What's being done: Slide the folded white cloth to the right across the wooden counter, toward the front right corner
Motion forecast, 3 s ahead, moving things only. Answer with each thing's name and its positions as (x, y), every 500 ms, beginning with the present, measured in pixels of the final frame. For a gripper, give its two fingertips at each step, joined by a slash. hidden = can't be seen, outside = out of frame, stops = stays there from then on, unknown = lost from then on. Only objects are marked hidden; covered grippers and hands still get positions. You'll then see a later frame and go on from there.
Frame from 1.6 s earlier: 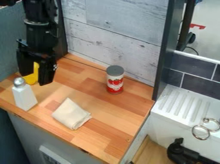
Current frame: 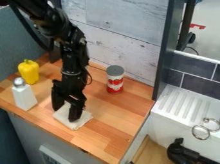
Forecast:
folded white cloth: (72, 115) (83, 116) (100, 118) (109, 121) (111, 125) (109, 130) (109, 130)
black robot gripper: (57, 109)/(73, 121) (68, 111)/(85, 122) (84, 114)/(102, 124) (93, 116)/(111, 127) (94, 118)/(113, 129) (86, 117)/(105, 129) (71, 110)/(91, 122)

